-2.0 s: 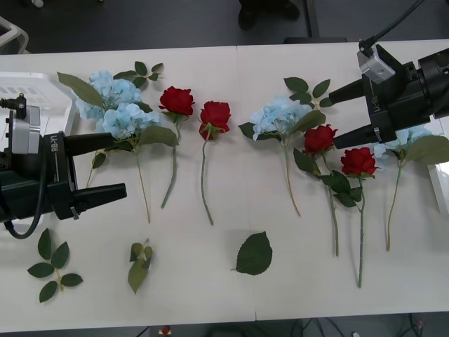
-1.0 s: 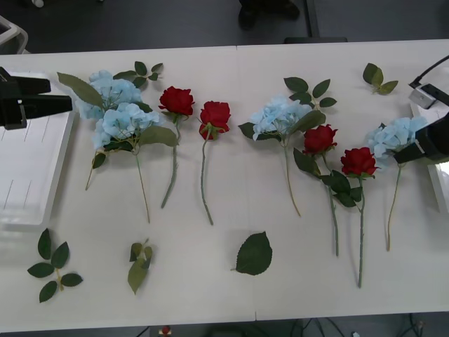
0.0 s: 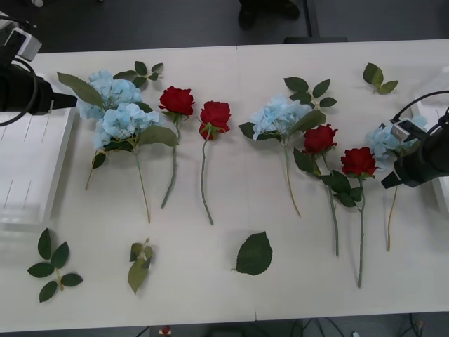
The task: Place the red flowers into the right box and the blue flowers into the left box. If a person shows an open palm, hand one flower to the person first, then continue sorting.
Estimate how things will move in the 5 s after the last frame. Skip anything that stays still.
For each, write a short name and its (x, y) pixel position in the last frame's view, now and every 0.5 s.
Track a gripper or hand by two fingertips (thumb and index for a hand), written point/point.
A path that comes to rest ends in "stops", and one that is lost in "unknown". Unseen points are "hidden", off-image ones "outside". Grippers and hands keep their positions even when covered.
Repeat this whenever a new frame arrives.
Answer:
blue hydrangea: (400, 161) (398, 161) (394, 161) (382, 160) (392, 105) (345, 60) (264, 37) (208, 32) (175, 32) hidden hidden
blue hydrangea: (103, 111) (103, 111) (103, 111) (103, 111) (107, 111) (111, 109) (88, 98) (9, 74) (2, 88) stops
left gripper: (73, 100)/(77, 102) (98, 116)/(102, 119) (107, 123)/(112, 127) (107, 124)/(114, 129) (109, 124)/(115, 128) (109, 122)/(114, 124) (107, 117)/(111, 119) outside outside outside outside
right gripper: (382, 181)/(384, 186) (372, 182)/(374, 187) (379, 180)/(390, 187) (384, 180)/(388, 184) (390, 123)/(392, 128) (340, 81)/(341, 88) (261, 51)/(261, 59) (206, 33)/(207, 41) (173, 37)/(174, 46) outside outside
human hand: outside outside outside outside outside outside outside (186, 21)/(203, 52) (166, 52)/(190, 78) (158, 42)/(168, 61) (151, 33)/(147, 44)

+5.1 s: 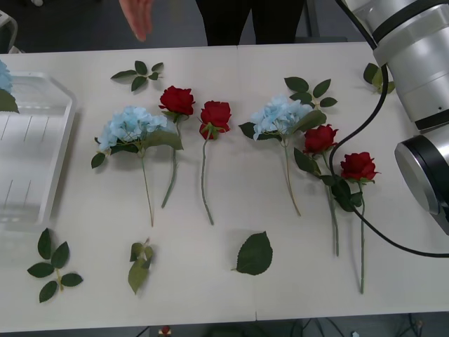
blue hydrangea: (1, 90) (1, 90) (1, 90) (1, 90) (7, 108) (14, 130) stops
left gripper: outside outside outside outside outside outside outside (52, 126)/(49, 134) (128, 175)/(127, 181) (155, 171)/(155, 177) (157, 165)/(162, 171)
right gripper: outside outside outside outside outside (299, 150)/(303, 157) (334, 176)/(338, 182) (361, 198)/(365, 205) (361, 210)/(366, 217) (341, 216)/(348, 223) (346, 215)/(358, 223)

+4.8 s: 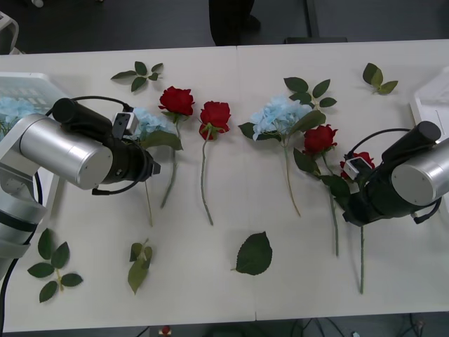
blue hydrangea: (140, 147) (140, 147) (145, 145) (149, 143) hidden hidden (1, 158) (0, 154) stops
red rose with leaves: (357, 201) (350, 201) (386, 140) (421, 79) hidden hidden hidden hidden hidden hidden hidden
left gripper: (157, 166)/(159, 172) (158, 164)/(165, 171) (155, 159)/(161, 164) (153, 153)/(156, 157) outside outside outside outside outside outside (177, 127)/(188, 133)
right gripper: (343, 214)/(358, 224) (351, 216)/(357, 221) (388, 155)/(394, 159) (425, 93)/(430, 97) outside outside outside outside outside outside (315, 165)/(321, 170)

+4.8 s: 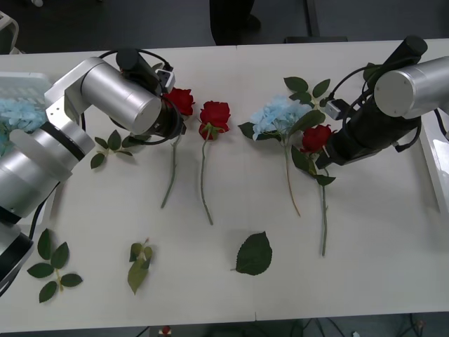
red rose with leaves: (317, 171) (318, 171) (318, 171) (317, 171) (331, 161) (348, 149) (421, 99) hidden hidden hidden hidden
red rose with bare stem: (176, 130) (176, 130) (176, 130) (176, 130) (176, 129) (177, 129) (180, 108) (195, 68) (239, 47) (261, 45) (275, 47)
left gripper: (177, 125)/(184, 131) (176, 130)/(193, 135) (175, 130)/(194, 134) (175, 129)/(192, 132) (178, 127)/(190, 131) (180, 126)/(187, 129) (186, 103)/(189, 106) (203, 71)/(206, 75) (245, 38)/(249, 43) (267, 33)/(271, 38) (282, 35)/(287, 39)
right gripper: (315, 162)/(320, 168) (316, 169)/(322, 174) (318, 170)/(325, 175) (319, 170)/(328, 175) (333, 161)/(340, 166) (350, 151)/(354, 155) (403, 117)/(407, 120) outside outside outside outside

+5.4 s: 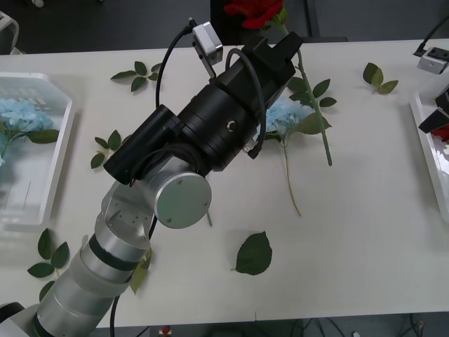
red rose with bare stem: (286, 49) (286, 49) (286, 49) (286, 49) (286, 51) (283, 54) (308, 51) (344, 42) hidden hidden hidden
left gripper: (295, 36)/(300, 41) (295, 36)/(300, 41) (295, 36)/(300, 41) (295, 36)/(300, 41) (294, 37)/(299, 42) (286, 52)/(304, 26) (281, 60)/(310, 16) (270, 66)/(296, 30) (244, 81)/(260, 65) (213, 117)/(225, 110) (209, 137)/(221, 135)
right gripper: (420, 126)/(426, 132) (360, 141)/(365, 157) (334, 120)/(349, 134) (313, 129)/(322, 145) (312, 137)/(316, 143) (312, 138)/(316, 144) (332, 127)/(335, 133) (362, 110)/(364, 117) outside outside outside

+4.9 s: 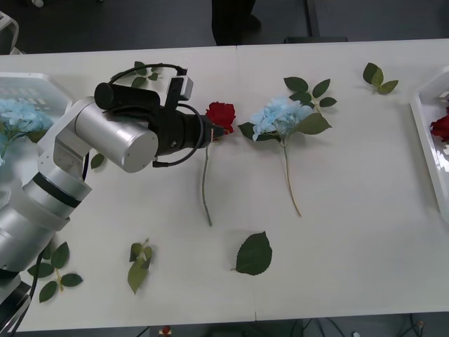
red rose with bare stem: (214, 146) (214, 146) (214, 146) (211, 145) (235, 115) (260, 83) (286, 51) (299, 49) (304, 49) stops
left gripper: (212, 133)/(224, 131) (203, 147)/(213, 146) (205, 150)/(222, 150) (205, 146)/(211, 148) (229, 111)/(234, 112) (255, 73)/(260, 74) (280, 35)/(285, 36) (294, 31)/(299, 33) (300, 31)/(305, 33) stops
right gripper: outside outside (425, 155)/(429, 161) (350, 151)/(353, 158) (336, 149)/(339, 155) (326, 146)/(329, 153) (317, 144)/(320, 150) (327, 128)/(329, 135) (315, 125)/(317, 133) (294, 129)/(296, 137) (285, 128)/(286, 136)

